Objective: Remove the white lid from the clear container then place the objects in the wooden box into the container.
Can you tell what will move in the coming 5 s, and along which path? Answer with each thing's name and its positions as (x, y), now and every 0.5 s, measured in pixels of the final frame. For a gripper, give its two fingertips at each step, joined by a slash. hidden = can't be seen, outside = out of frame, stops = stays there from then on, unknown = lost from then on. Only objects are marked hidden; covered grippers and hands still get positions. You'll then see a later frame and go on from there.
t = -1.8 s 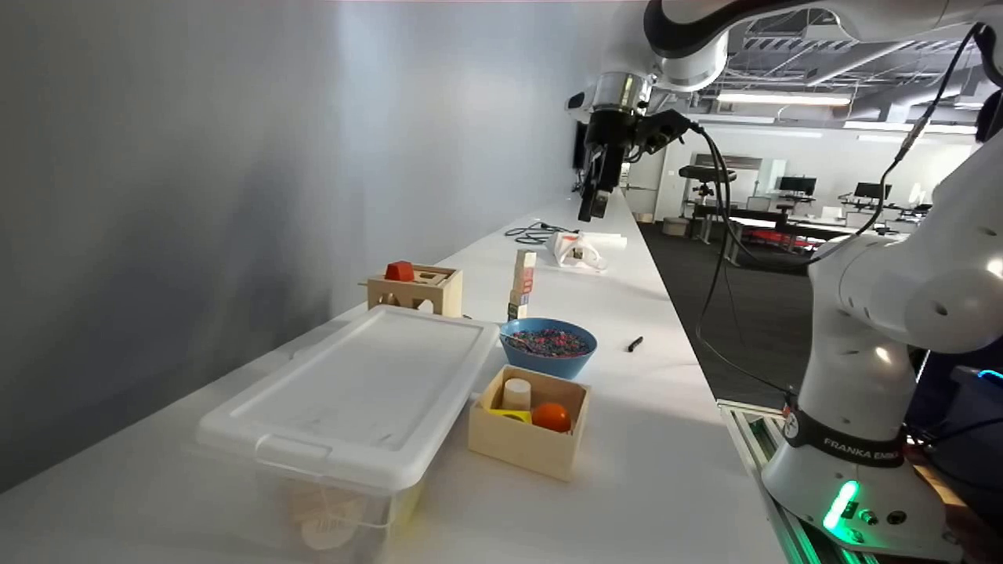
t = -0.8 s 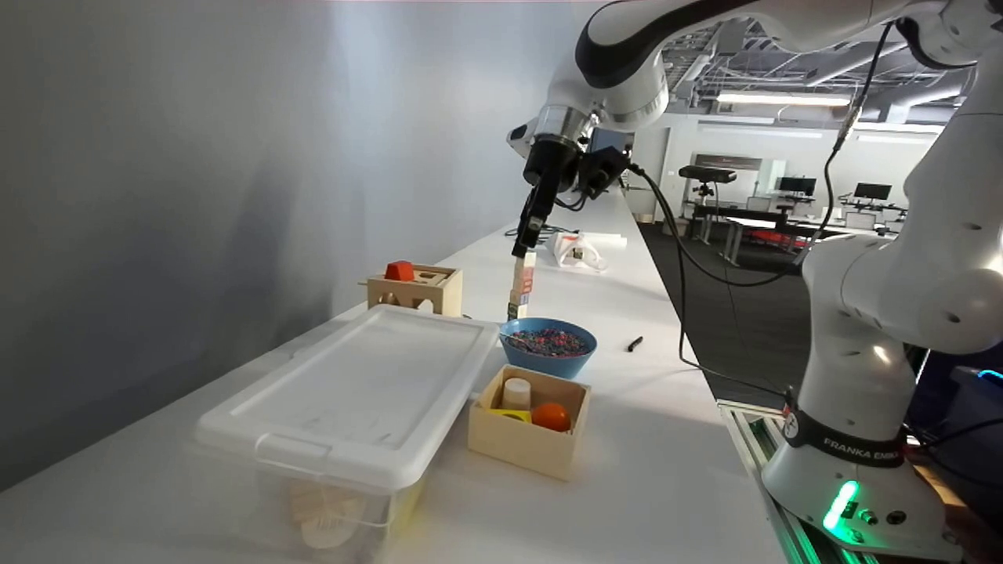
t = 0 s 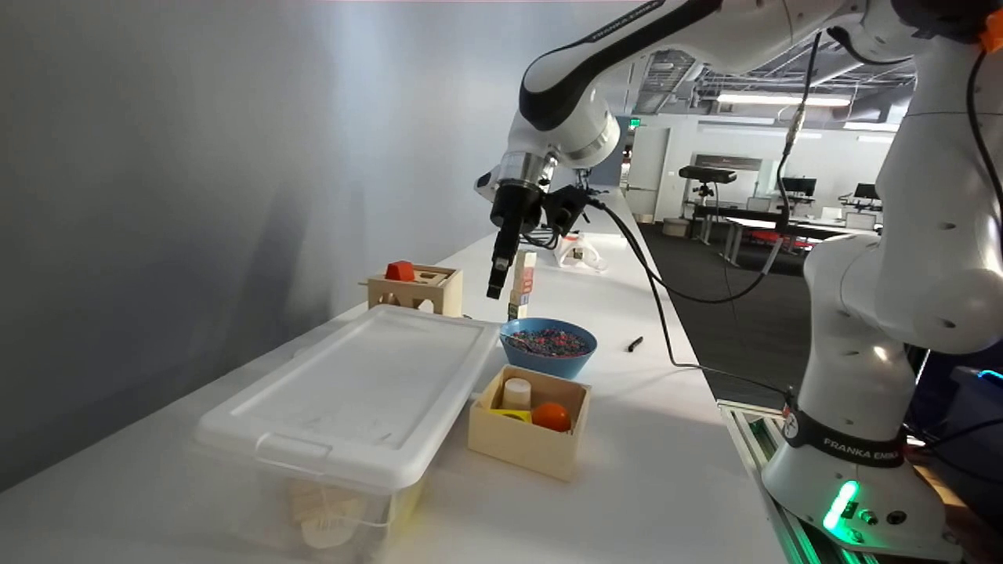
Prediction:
white plastic lid: (356, 393) (356, 393) (356, 393) (355, 393) (351, 396) (347, 404) (345, 409) stops
gripper: (494, 298)/(497, 288) (477, 311)/(476, 300) (460, 317)/(460, 303) (450, 325)/(449, 310) (441, 325)/(441, 306) (439, 318)/(440, 297) (435, 318)/(436, 306) (429, 296)/(429, 295) (431, 302)/(431, 302) (440, 324)/(440, 324) (443, 314)/(443, 314)

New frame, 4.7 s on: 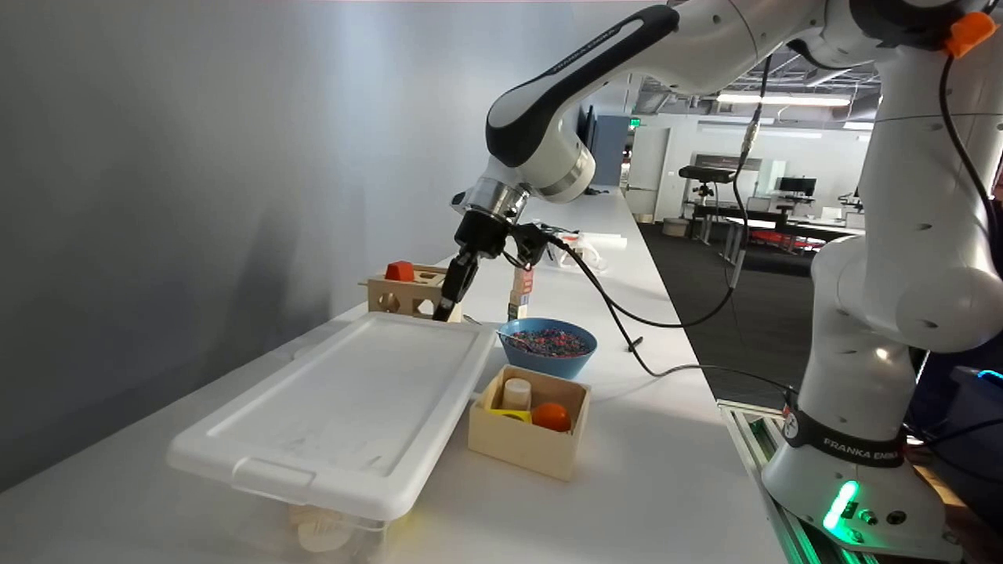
white plastic lid: (340, 414) (340, 414) (340, 414) (340, 414) (328, 422) (311, 434) (302, 442) (293, 450) (287, 453) (282, 457) (277, 459)
clear plastic container: (348, 445) (348, 445) (348, 445) (348, 445) (338, 454) (323, 466) (314, 474) (305, 481) (301, 485) (296, 488) (293, 490)
gripper: (440, 323)/(440, 323) (446, 311)/(446, 311) (448, 314)/(448, 314) (447, 319)/(447, 319) (445, 325)/(445, 325) (438, 337)/(438, 337) (422, 341)/(422, 341) (409, 334)/(409, 334) stops

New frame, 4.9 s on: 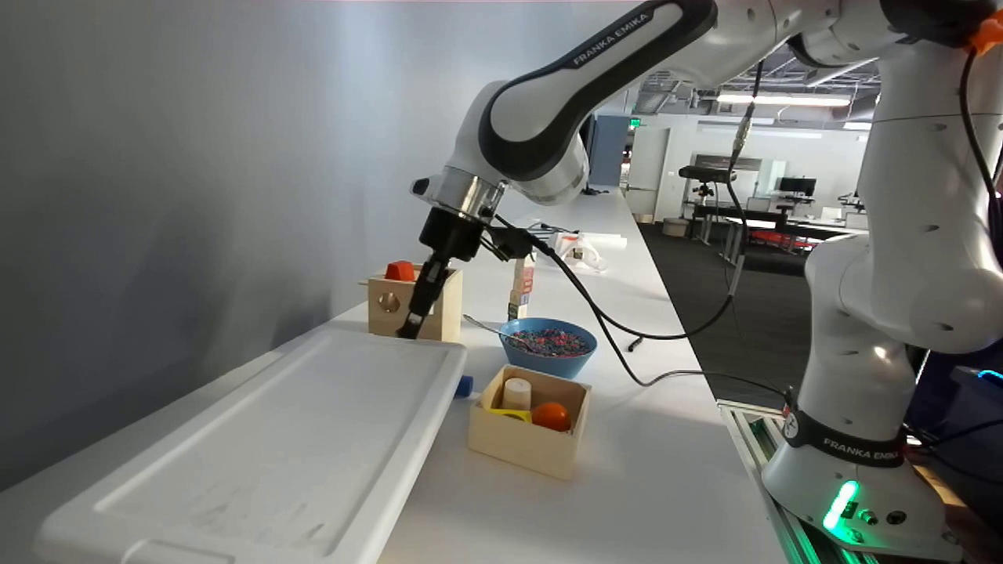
white plastic lid: (277, 459) (277, 459) (276, 460) (273, 461) (270, 462) (262, 463) (255, 464) (254, 466) (295, 462) (341, 423) (352, 395)
clear plastic container: (293, 490) (293, 490) (292, 491) (290, 492) (288, 493) (285, 495) (282, 497) (284, 491) (304, 470) (330, 430) (337, 408)
gripper: (408, 338)/(408, 338) (405, 318)/(405, 318) (412, 324)/(412, 324) (418, 335)/(418, 335) (419, 342)/(419, 342) (419, 344)/(419, 344) (421, 348)/(422, 353) (428, 356)/(430, 373) (420, 349)/(419, 359) (425, 327)/(424, 329) (435, 320)/(433, 323)

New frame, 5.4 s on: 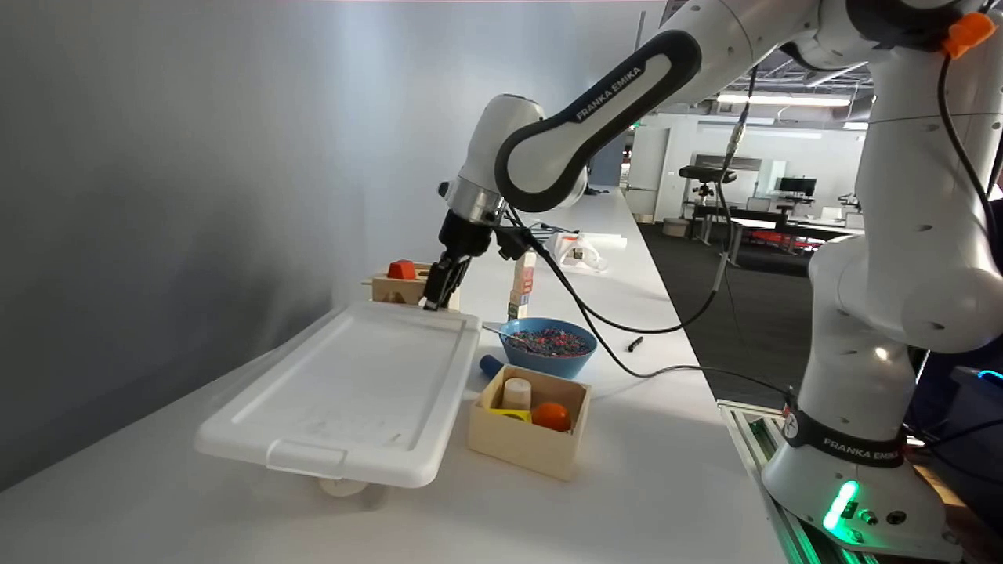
white plastic lid: (349, 395) (346, 399) (346, 399) (343, 402) (335, 411) (310, 430) (279, 452) (249, 473) (245, 485) (248, 493) (251, 501)
gripper: (438, 310)/(427, 319) (440, 281)/(422, 293) (435, 288)/(425, 296) (431, 309)/(430, 309) (428, 327)/(428, 327) (423, 340)/(423, 340) (417, 355)/(417, 355) (391, 375)/(391, 375) (392, 363)/(388, 374) (406, 292)/(392, 299) (465, 257)/(459, 258)

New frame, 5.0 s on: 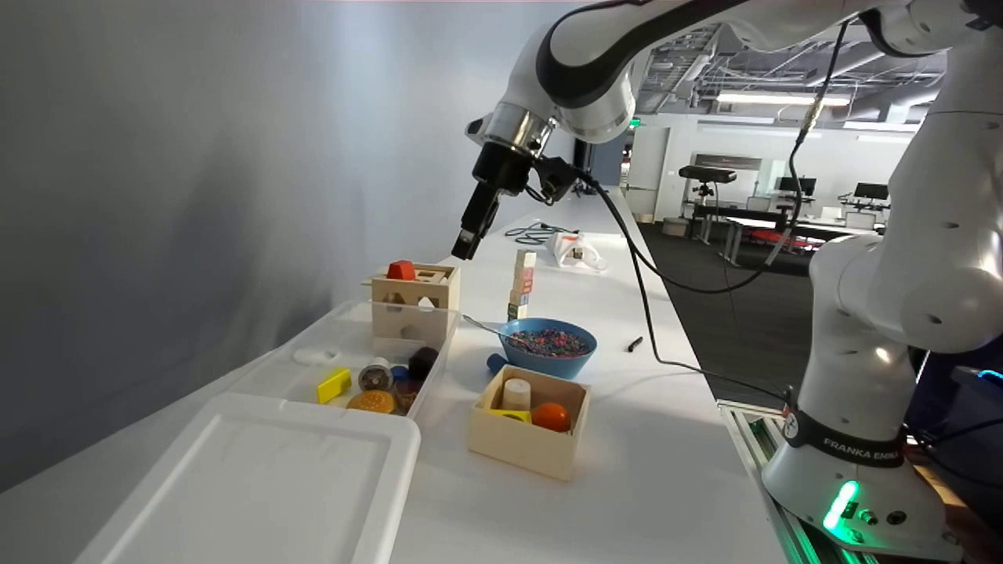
gripper: (465, 257)/(459, 258) (474, 265)/(470, 266) (532, 286)/(537, 282) (580, 326)/(582, 318) (589, 336)/(595, 337) (569, 343)/(570, 352) (561, 351)/(557, 362) (567, 346)/(555, 364) (570, 361)/(553, 380) (556, 377)/(544, 387) (549, 388)/(548, 389)

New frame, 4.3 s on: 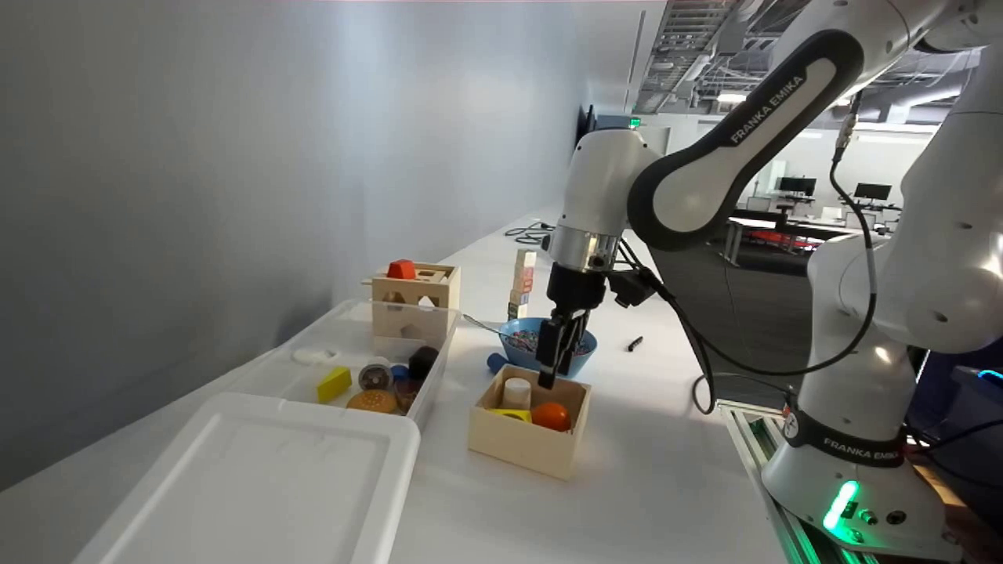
open wooden box: (530, 423) (528, 415) (527, 406) (529, 335) (444, 255) (371, 266) (358, 275) (377, 249) (387, 230) (396, 238) (387, 232)
orange ball: (550, 420) (554, 409) (558, 398) (563, 330) hidden (387, 296) (393, 284) (405, 260) (415, 238) (423, 239) (416, 232)
pale wooden cylinder: (517, 398) (514, 390) (512, 383) (511, 315) hidden (379, 250) (370, 257) (387, 232) (395, 215) (401, 225) (395, 225)
yellow block: (509, 420) (511, 411) (513, 402) hidden hidden (354, 293) hidden hidden hidden (398, 252) (390, 250)
gripper: (560, 372)/(545, 386) (551, 386)/(547, 389) (546, 384)/(545, 386) (551, 319)/(550, 319) (489, 240)/(488, 240) (391, 267)/(389, 267) (397, 246)/(396, 247) (404, 239)/(402, 240) (414, 200)/(413, 201) (416, 209)/(416, 212) (411, 191)/(411, 195)

